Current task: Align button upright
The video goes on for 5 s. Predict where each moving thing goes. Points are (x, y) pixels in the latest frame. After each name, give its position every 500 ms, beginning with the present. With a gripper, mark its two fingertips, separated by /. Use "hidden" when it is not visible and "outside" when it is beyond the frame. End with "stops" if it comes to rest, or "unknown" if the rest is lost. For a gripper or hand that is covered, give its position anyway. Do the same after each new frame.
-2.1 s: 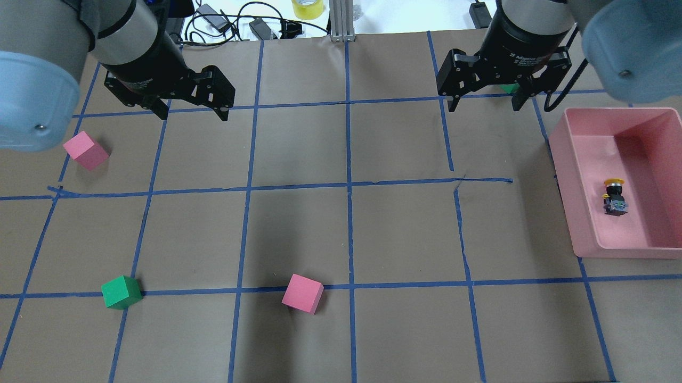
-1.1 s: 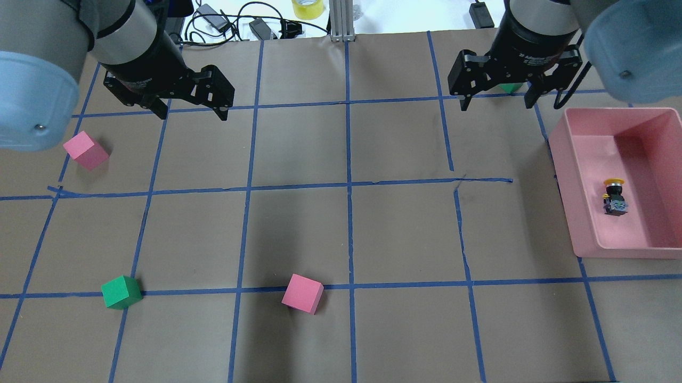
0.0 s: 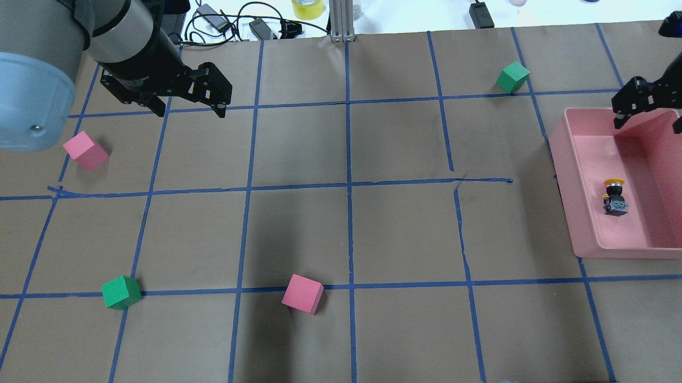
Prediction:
robot's right gripper: (619, 124)/(673, 128) (612, 160)/(659, 163) (606, 173)/(650, 174) (607, 178)/(650, 179) (602, 177)/(644, 177) (600, 179)/(641, 176) (600, 181)/(640, 178) (600, 188)/(640, 186) (596, 188)/(634, 186) (593, 192)/(631, 191) (591, 195)/(629, 194)

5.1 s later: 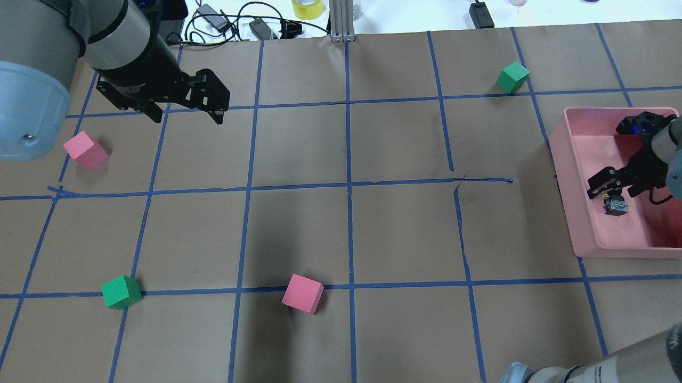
yellow-capped black push button: (615, 197) (615, 197) (615, 197) (619, 197) (630, 190) (633, 161) (584, 135) (465, 142) (371, 167) (345, 180) (340, 191)
robot's right gripper: (591, 195)/(630, 194) (595, 196)/(634, 194) (597, 198)/(633, 196) (613, 202)/(629, 201) (622, 196)/(638, 195) (638, 158)/(656, 156) (581, 136)/(599, 132) (437, 145)/(455, 140) (349, 176)/(366, 172) (335, 184)/(352, 181) (331, 189)/(347, 194)

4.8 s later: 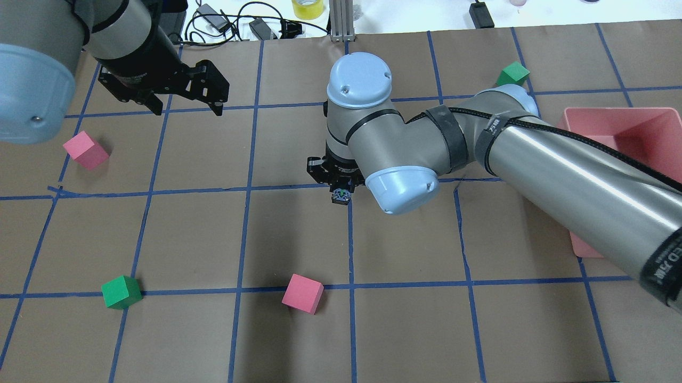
yellow-capped black push button: (342, 187) (335, 198) (331, 208) (328, 209) (325, 210) (336, 206) (342, 196) (341, 191) (340, 193) (339, 195) (337, 202)
robot's left gripper: (162, 110)/(217, 110) (165, 103)/(220, 99) (171, 112)/(224, 109) (175, 114)/(227, 111) stops
robot's right gripper: (333, 188)/(350, 190) (325, 194)/(338, 205) (324, 201)/(329, 216) (313, 206)/(314, 221) (314, 204)/(312, 219) (334, 196)/(328, 210) (348, 188)/(338, 199) (348, 182)/(335, 190) (344, 186)/(330, 192) (345, 190)/(331, 195) (346, 195)/(332, 201)

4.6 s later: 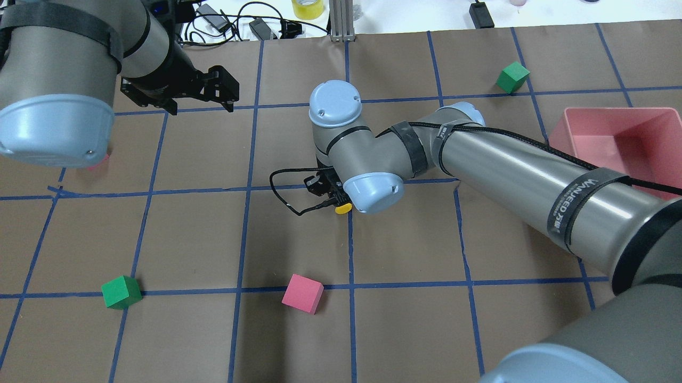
yellow-capped black push button: (339, 196) (337, 203) (335, 209) stops
robot's left gripper: (177, 110)/(229, 106) (178, 110)/(229, 106) (177, 107)/(229, 104) (177, 107)/(229, 104) (188, 113)/(237, 105) (220, 134)/(267, 124) (263, 166)/(306, 153) (289, 184)/(330, 171) (304, 198)/(342, 185) (314, 214)/(350, 200) (315, 219)/(347, 207)
robot's right gripper: (345, 190)/(331, 196) (345, 197)/(331, 203) (346, 209)/(327, 217) (357, 195)/(321, 210) (397, 166)/(362, 186) (431, 156)/(406, 185) (445, 160)/(430, 196) (446, 150)/(454, 190) (449, 140)/(478, 175) (445, 130)/(479, 161) (451, 128)/(490, 156)

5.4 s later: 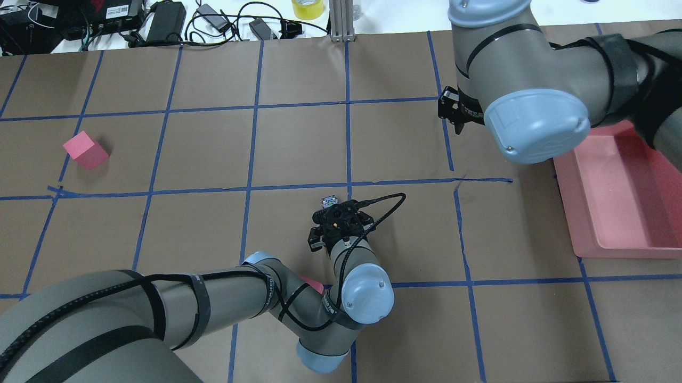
yellow-capped black push button: (335, 214) (336, 213) (336, 210) (328, 177) (331, 167) (339, 167) (346, 168) (345, 171) (343, 175) stops
robot's left gripper: (322, 219)/(345, 210) (326, 219)/(345, 213) (331, 213)/(344, 209) (329, 183)/(342, 177) (321, 173)/(334, 167) (333, 172)/(344, 161) (348, 176)/(353, 163) (339, 179)/(343, 166) (341, 183)/(345, 170) (346, 184)/(349, 171) (347, 175)/(350, 162)
robot's right gripper: (462, 131)/(511, 148) (460, 124)/(515, 127) (444, 96)/(503, 97) (448, 91)/(510, 91) (454, 110)/(515, 102) (463, 121)/(522, 105) (464, 122)/(523, 106) (463, 123)/(521, 106) (459, 109)/(515, 94) (475, 90)/(536, 85) (477, 93)/(538, 89)

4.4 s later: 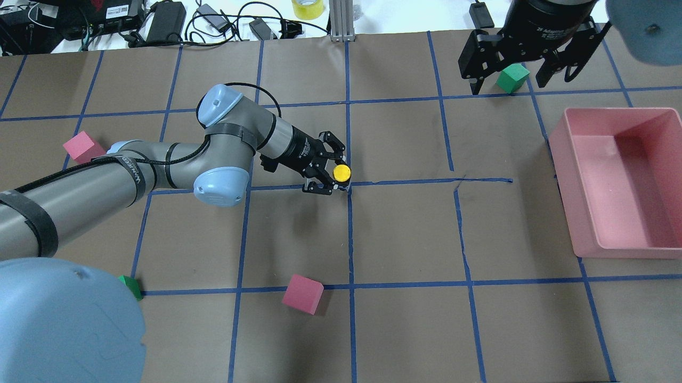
robot's left gripper: (345, 184)/(348, 171) (347, 176)/(350, 163) (347, 179)/(350, 163) (341, 175)/(348, 143) (316, 157)/(336, 120) (258, 148)/(299, 127) (183, 123)/(234, 118) (163, 126)/(217, 131) (162, 118)/(217, 125) (162, 88)/(216, 94) (160, 87)/(215, 93)
robot's right gripper: (475, 90)/(535, 83) (477, 92)/(537, 89) (478, 93)/(539, 89) (478, 93)/(539, 89) (479, 94)/(539, 90) (475, 91)/(535, 90) (477, 93)/(538, 92) (484, 92)/(545, 91) stops

